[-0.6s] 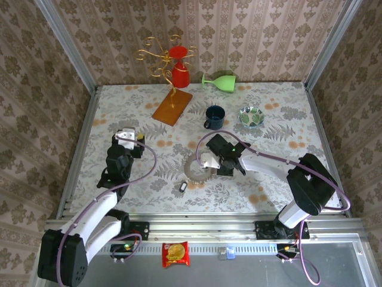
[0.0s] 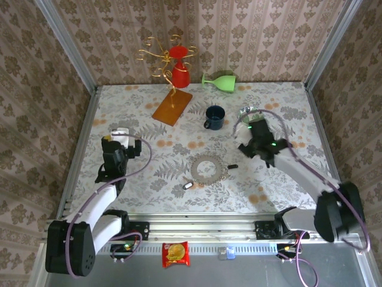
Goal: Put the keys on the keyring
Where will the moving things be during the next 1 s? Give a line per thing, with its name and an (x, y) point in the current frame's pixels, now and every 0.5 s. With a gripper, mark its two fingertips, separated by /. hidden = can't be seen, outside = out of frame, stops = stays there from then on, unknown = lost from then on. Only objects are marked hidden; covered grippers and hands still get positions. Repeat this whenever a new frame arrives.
robot's right gripper: (243, 143)/(250, 136) (254, 143)/(266, 141) (253, 132)/(274, 130)

